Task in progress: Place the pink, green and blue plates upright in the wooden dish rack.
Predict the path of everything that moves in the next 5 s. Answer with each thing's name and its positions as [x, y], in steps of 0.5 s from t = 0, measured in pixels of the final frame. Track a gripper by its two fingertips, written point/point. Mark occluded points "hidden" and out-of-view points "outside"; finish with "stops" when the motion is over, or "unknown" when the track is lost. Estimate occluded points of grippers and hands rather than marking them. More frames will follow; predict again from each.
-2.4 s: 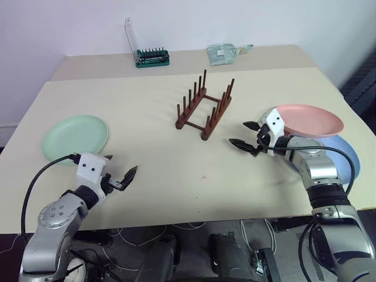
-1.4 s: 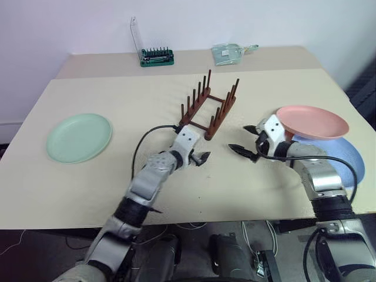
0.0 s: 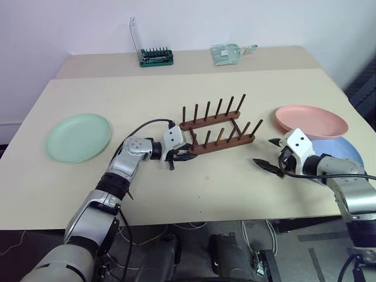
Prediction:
wooden dish rack: [219, 128] [217, 130] [217, 125] [209, 115] [211, 114] [210, 114] [209, 113] [214, 114] stops
pink plate: [311, 122] [310, 121] [308, 122] [304, 120] [307, 120] [306, 106] [298, 67] [271, 50] [254, 73] [246, 89] [245, 91]
blue plate: [328, 159] [325, 158] [323, 157] [320, 156] [323, 157] [324, 152] [324, 150] [328, 154] stops
left gripper: [197, 156]/[192, 145] [182, 179]/[180, 170] [204, 157]/[196, 152] [190, 142]/[182, 139] [220, 167]/[216, 158] [219, 169]/[215, 161] [219, 169]/[214, 160] [211, 162]/[207, 154] [209, 160]/[205, 152] [209, 155]/[203, 148] [164, 154]/[160, 151]
right gripper: [253, 159]/[268, 140] [252, 157]/[257, 148] [243, 145]/[247, 141] [236, 136]/[241, 132] [288, 126]/[307, 109] [295, 116]/[306, 105] [295, 88]/[302, 81] [270, 58]/[277, 56] [251, 78]/[257, 76] [255, 68]/[278, 58] [234, 86]/[255, 68]

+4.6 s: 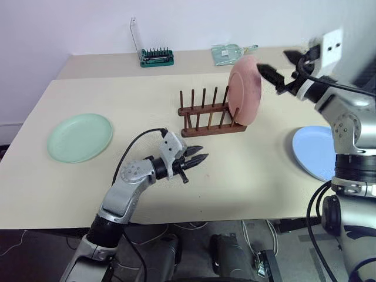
green plate: [79, 138] [79, 137] [78, 136] [86, 135] [119, 82] [169, 68] [172, 67] [184, 39] [209, 50] [213, 58] [212, 57]
left gripper: [209, 154]/[203, 147] [153, 154]/[149, 152] [97, 154]/[95, 157] [66, 153]/[66, 159] [90, 96]/[89, 102] [134, 71]/[133, 77] [124, 46]/[120, 56] [109, 89]/[89, 93] [170, 144]/[155, 134] [187, 153]/[174, 141] [187, 153]/[173, 141]
right gripper: [257, 64]/[284, 52] [228, 92]/[248, 72] [199, 120]/[211, 92] [182, 137]/[191, 104] [177, 132]/[182, 96] [173, 118]/[175, 90] [176, 108]/[177, 100] [183, 67]/[192, 62] [207, 53]/[214, 51] [210, 55]/[217, 53] [210, 55]/[217, 53]

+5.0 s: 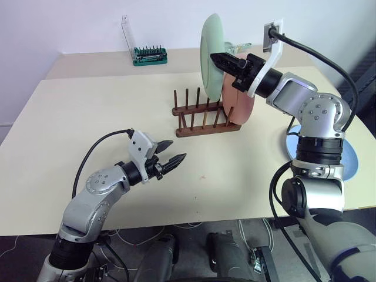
pink plate: [239, 89] [239, 89] [239, 89] [240, 89] [248, 91] [247, 91] [242, 90] [241, 90] [238, 89] stops
green plate: [212, 57] [212, 56] [211, 80] [213, 92] [221, 92] [219, 92] [215, 92] [214, 92] [212, 92] stops
blue plate: [322, 152] [322, 152] [322, 152] [323, 153] [331, 157] [332, 124] [333, 81] [347, 3] [277, 32] [207, 61] [181, 82]
left gripper: [187, 153]/[173, 141] [187, 153]/[173, 141] [187, 153]/[173, 141] [187, 153]/[173, 141] [196, 155]/[183, 141] [204, 163]/[194, 147] [208, 166]/[198, 150] [210, 167]/[201, 151] [191, 163]/[180, 148] [172, 158]/[159, 145] [166, 157]/[153, 146]
right gripper: [210, 55]/[217, 53] [210, 53]/[217, 52] [209, 75]/[216, 73] [206, 77]/[223, 73] [267, 76]/[288, 53] [300, 78]/[319, 61] [304, 65]/[316, 54] [307, 3]/[316, 1] [251, 20]/[259, 19] [196, 37]/[202, 36] [179, 48]/[189, 42]

